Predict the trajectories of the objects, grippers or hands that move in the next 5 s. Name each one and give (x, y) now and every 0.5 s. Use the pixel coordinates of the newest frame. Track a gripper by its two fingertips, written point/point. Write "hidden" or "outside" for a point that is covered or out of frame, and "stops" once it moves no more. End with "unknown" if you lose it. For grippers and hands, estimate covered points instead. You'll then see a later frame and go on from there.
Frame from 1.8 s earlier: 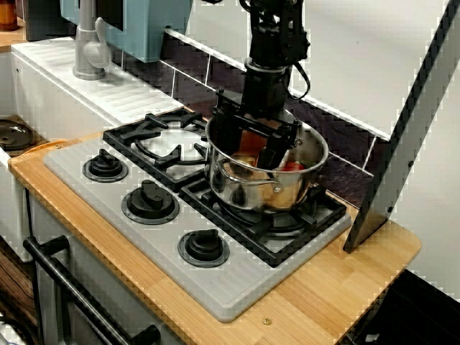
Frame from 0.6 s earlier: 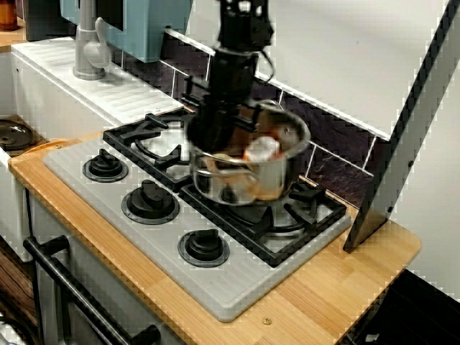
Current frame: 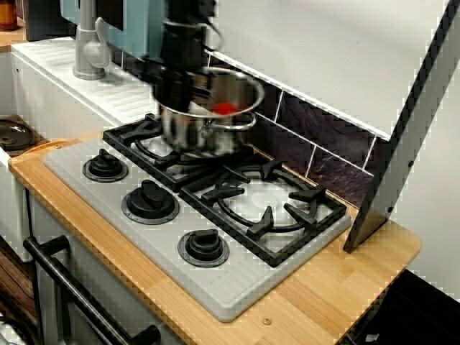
steel pot: (207, 113) (193, 110) stops
red toy vegetable: (225, 112) (197, 107) stops
white toy food: (199, 114) (177, 109) (176, 109) (175, 109) (175, 109) (175, 109) (175, 109) (175, 109) (175, 109) (174, 108) (171, 109)
black robot gripper: (169, 112)/(179, 114) (160, 104)/(171, 106) (160, 104)/(176, 107) (163, 101)/(193, 105) (170, 95)/(210, 99) (170, 98)/(210, 102) (170, 101)/(209, 106) (172, 105)/(211, 109) (177, 108)/(214, 113) (180, 109)/(213, 115) (184, 114)/(208, 118)

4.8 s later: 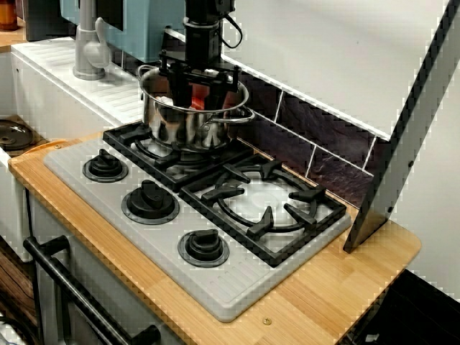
steel pot: (194, 110) (188, 111) (185, 111) stops
red toy vegetable: (199, 107) (191, 108) stops
white toy food: (173, 108) (167, 110) stops
black robot gripper: (182, 109)/(212, 114) (187, 120)/(202, 123) (186, 122)/(198, 124) (188, 104)/(198, 105) (195, 68)/(205, 69) (194, 56)/(204, 56) (185, 66)/(195, 67) (175, 69)/(203, 70) (167, 68)/(204, 71) (172, 60)/(209, 64) (188, 57)/(224, 60)

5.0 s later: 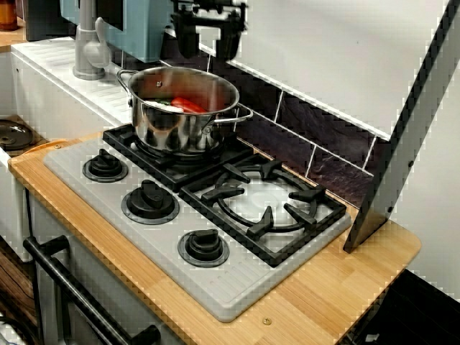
black robot gripper: (188, 57)/(224, 60) (173, 52)/(208, 57) (173, 60)/(209, 67) (178, 66)/(210, 75) (181, 73)/(212, 86) (182, 77)/(210, 93) (185, 75)/(212, 93) (192, 73)/(218, 91) (197, 72)/(221, 91) (200, 71)/(222, 90) (200, 63)/(222, 82)

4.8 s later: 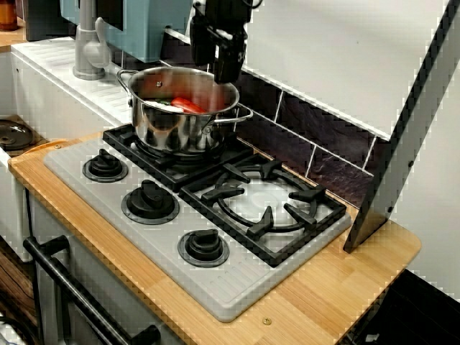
black robot gripper: (203, 65)/(224, 83) (196, 63)/(217, 81) (187, 70)/(208, 88) (178, 77)/(199, 94) (169, 80)/(190, 97) (162, 74)/(182, 90) (165, 50)/(186, 65) (163, 48)/(186, 64) (160, 50)/(182, 66) (156, 61)/(178, 78) (153, 72)/(175, 90)

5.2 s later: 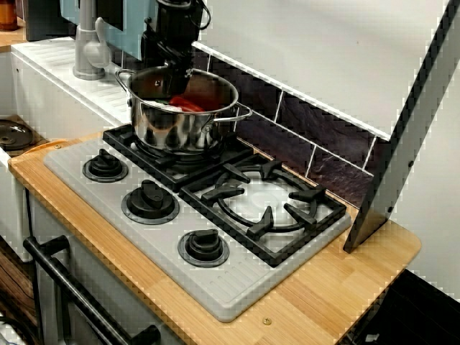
steel pot: (183, 110) (192, 110) (197, 108) (195, 107) (192, 107) (192, 107) (193, 106) (193, 106) (190, 103) stops
red toy vegetable: (187, 107) (190, 108) (196, 106) (193, 105) (189, 105) (189, 105) (190, 104) (192, 104) (190, 101) (187, 98) (186, 100)
white toy food: (162, 109) (171, 112) (178, 109) (176, 110) (173, 110) (173, 110) (174, 109) (175, 109) (172, 105) stops
black robot gripper: (152, 77)/(173, 95) (156, 92)/(168, 100) (160, 93)/(169, 100) (157, 91)/(167, 97) (153, 83)/(169, 96) (154, 79)/(173, 94) (156, 80)/(171, 91) (159, 80)/(170, 87) (158, 77)/(168, 82) (155, 72)/(166, 78) (153, 69)/(168, 79)

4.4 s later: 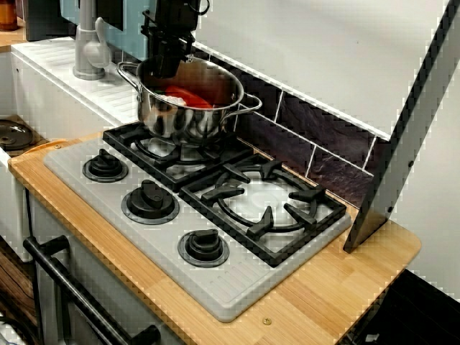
black robot gripper: (156, 73)/(166, 78) (153, 69)/(168, 79) (151, 66)/(170, 79) (149, 63)/(172, 79) (150, 69)/(173, 85) (152, 73)/(172, 88) (155, 83)/(165, 88) (155, 80)/(165, 86) (151, 79)/(161, 85) (150, 78)/(160, 84) (148, 76)/(158, 82)

